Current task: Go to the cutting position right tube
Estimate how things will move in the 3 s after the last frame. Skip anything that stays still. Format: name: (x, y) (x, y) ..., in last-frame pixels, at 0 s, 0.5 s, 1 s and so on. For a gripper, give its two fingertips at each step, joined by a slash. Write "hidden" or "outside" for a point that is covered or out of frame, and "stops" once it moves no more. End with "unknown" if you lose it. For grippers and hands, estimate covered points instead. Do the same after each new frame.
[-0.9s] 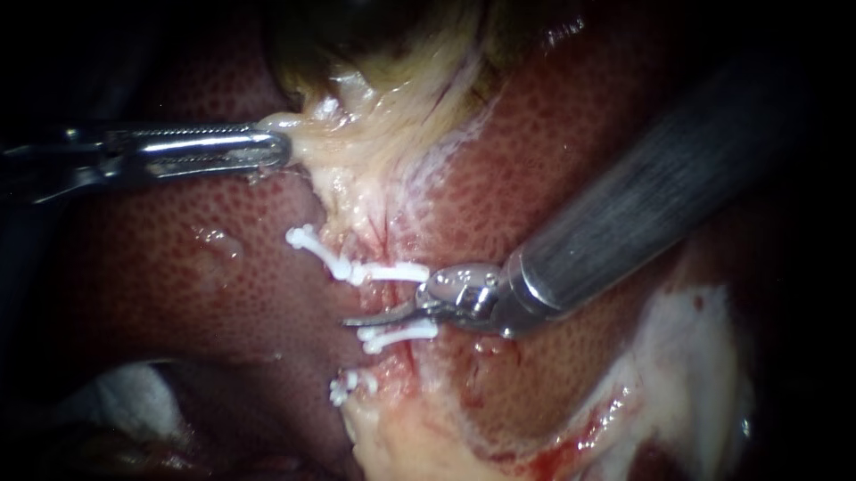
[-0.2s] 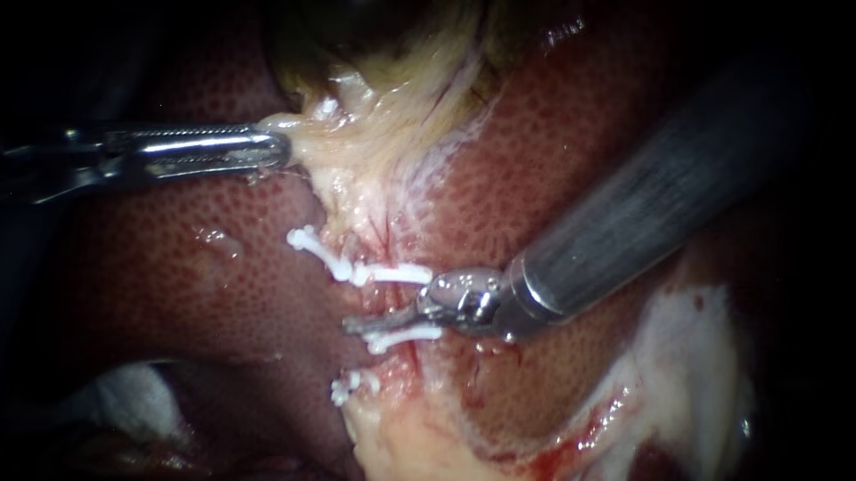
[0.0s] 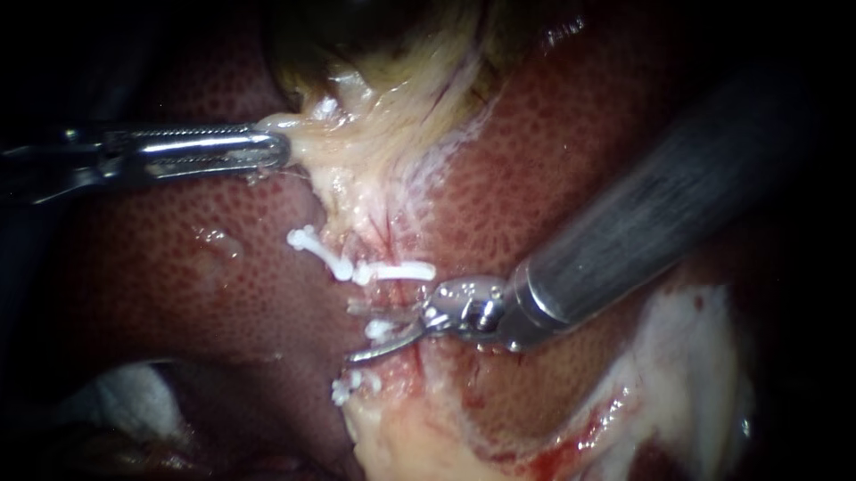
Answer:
right gripper: (349, 307)/(346, 359) (417, 303)/(420, 355) (413, 288)/(411, 338) (389, 291)/(389, 338) (368, 295)/(366, 347) (352, 294)/(351, 348) (338, 293)/(338, 347)

